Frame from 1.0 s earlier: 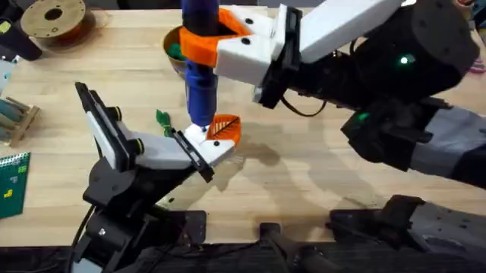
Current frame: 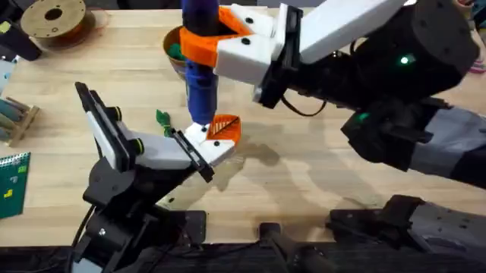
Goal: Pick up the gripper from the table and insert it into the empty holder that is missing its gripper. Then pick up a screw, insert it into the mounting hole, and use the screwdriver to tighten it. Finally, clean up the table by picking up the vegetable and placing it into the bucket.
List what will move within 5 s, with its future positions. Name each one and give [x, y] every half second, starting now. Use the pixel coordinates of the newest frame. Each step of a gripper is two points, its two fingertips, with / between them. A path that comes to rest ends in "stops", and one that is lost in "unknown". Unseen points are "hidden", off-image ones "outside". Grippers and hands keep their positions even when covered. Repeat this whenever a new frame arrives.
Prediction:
blue electric screwdriver: [200, 52] [200, 52] [200, 52] [200, 52] [221, 21] [293, 33] [351, 73] [345, 89] stops
left gripper: [238, 116]/[240, 119] [238, 116]/[240, 119] [238, 116]/[240, 119] [238, 116]/[240, 119] [238, 116]/[240, 119] [238, 116]/[240, 119] [238, 116]/[240, 119] [238, 116]/[240, 119] [238, 116]/[240, 119] [215, 104]/[236, 115] [193, 93]/[231, 110]
right gripper: [181, 38]/[190, 14] [181, 38]/[190, 14] [181, 38]/[190, 14] [181, 38]/[190, 15] [203, 2]/[212, 0] [278, 19]/[285, 10] [331, 66]/[339, 55] [330, 93]/[336, 77] [305, 105]/[330, 58] [297, 99]/[327, 60] [288, 94]/[324, 63]

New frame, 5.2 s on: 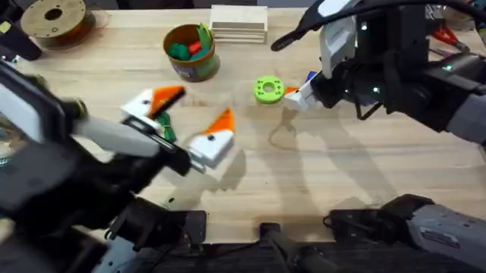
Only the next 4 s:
green toy vegetable: [166, 127] hidden [166, 127] [167, 124] [167, 107] [170, 46] [179, 41] [184, 43] [189, 46]
left gripper: [184, 88]/[229, 108] [152, 89]/[195, 108] [144, 106]/[186, 110] [151, 114]/[180, 114] [157, 104]/[175, 101] [162, 38]/[175, 35] [169, 30]/[184, 27] [169, 25]/[198, 21] [169, 20]/[211, 15]

